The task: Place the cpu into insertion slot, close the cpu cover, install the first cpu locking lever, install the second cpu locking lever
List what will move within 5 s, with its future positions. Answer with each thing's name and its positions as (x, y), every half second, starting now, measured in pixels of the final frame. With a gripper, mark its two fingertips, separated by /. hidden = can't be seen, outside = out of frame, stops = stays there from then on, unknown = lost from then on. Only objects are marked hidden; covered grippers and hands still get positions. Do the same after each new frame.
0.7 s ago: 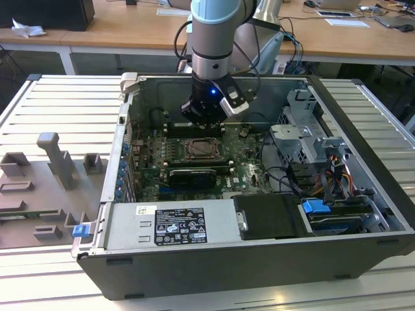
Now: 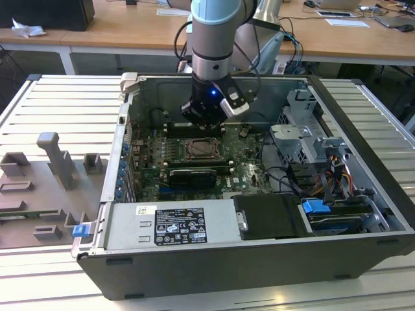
gripper: (207, 136)/(207, 136) (207, 137)/(207, 137) (207, 134)/(207, 134) (208, 130)/(207, 130) (208, 132)/(208, 132) (209, 135)/(208, 135) (209, 137)/(209, 137) (209, 135)/(209, 135) (210, 137)/(209, 137) (211, 146)/(211, 146) (210, 150)/(210, 150)

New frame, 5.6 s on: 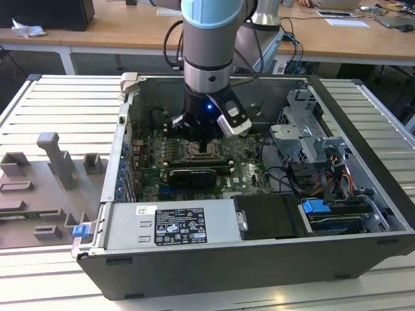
gripper: (205, 151)/(205, 152) (198, 154)/(198, 154) (193, 155)/(192, 155) (189, 158)/(189, 158) (186, 160)/(186, 160) (186, 161)/(185, 161) (185, 161)/(185, 161) (185, 160)/(184, 160) (185, 158)/(184, 158) (185, 156)/(184, 156) (185, 154)/(184, 154)

